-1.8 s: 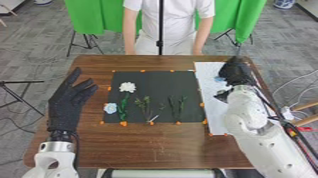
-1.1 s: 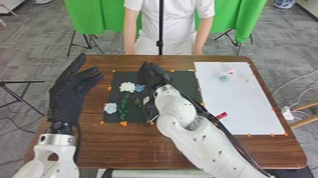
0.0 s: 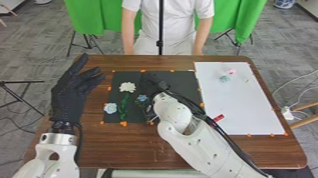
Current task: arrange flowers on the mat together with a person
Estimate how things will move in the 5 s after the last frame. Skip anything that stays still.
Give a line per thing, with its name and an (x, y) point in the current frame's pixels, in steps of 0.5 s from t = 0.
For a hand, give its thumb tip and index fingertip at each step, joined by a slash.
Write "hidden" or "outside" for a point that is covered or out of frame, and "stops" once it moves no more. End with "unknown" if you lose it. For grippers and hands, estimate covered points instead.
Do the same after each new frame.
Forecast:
pale teal flower: (225, 79) (225, 79) (225, 79) (225, 79) hidden (225, 79) (225, 79) (199, 87) (156, 102) stops
left robot hand: (78, 78)/(86, 54) (78, 78)/(86, 55) (76, 81)/(83, 57) (70, 86)/(76, 62) (67, 89)/(73, 66) (66, 92)/(71, 70) stops
right robot hand: (147, 96)/(140, 93) (148, 96)/(140, 91) (153, 89)/(142, 83) (175, 70)/(157, 61) (211, 65)/(192, 59) (214, 76)/(195, 71) (215, 81)/(196, 76) (214, 82)/(195, 77) (212, 81)/(193, 77) (219, 80)/(201, 75) (226, 79)/(209, 72)
human hand on the left: outside outside outside outside outside (183, 62)/(187, 68) (206, 71)/(211, 76) (197, 85)/(198, 90) (156, 98)/(152, 104) outside outside

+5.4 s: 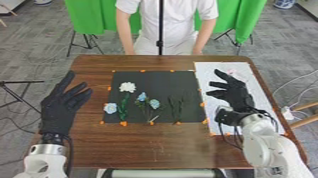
small cream flower: (244, 79) (244, 79) (244, 79) (244, 79) (243, 81) (236, 80) (228, 78) (213, 77) (179, 85) (177, 95) (178, 96)
left robot hand: (66, 94)/(72, 71) (66, 93)/(73, 70) (67, 93)/(74, 70) (68, 92)/(76, 70) (69, 92)/(77, 69) stops
right robot hand: (231, 78)/(215, 71) (237, 79)/(224, 74) (243, 80)/(234, 77) (249, 81)/(243, 81) (247, 83)/(243, 83) (240, 81)/(235, 80) (231, 78)/(225, 76) (216, 78)/(210, 74) (184, 85)/(179, 82) (181, 94)/(175, 90) (187, 90)/(176, 85)

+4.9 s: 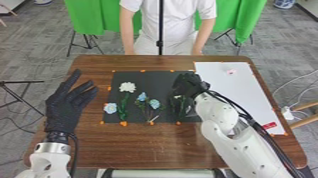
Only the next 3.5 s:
pink flower: (231, 72) (231, 72) (231, 72) (230, 72) (220, 78) (192, 105) (190, 105) (189, 105)
left robot hand: (70, 92)/(79, 69) (69, 92)/(77, 69) (68, 93)/(75, 70) (67, 94)/(73, 72) (64, 95)/(69, 72) (65, 96)/(71, 74) (66, 97)/(73, 74) (68, 98)/(75, 76)
right robot hand: (182, 93)/(173, 89) (206, 80)/(189, 72) (215, 81)/(196, 73) (221, 84)/(202, 75) (228, 80)/(208, 71) (226, 82)/(206, 74) (226, 83)/(205, 75) (224, 84)/(204, 77)
human hand on the right: outside outside outside (227, 57)/(235, 61) (215, 76)/(220, 79) (192, 89)/(197, 92) (196, 44)/(199, 49) (192, 51)/(195, 55)

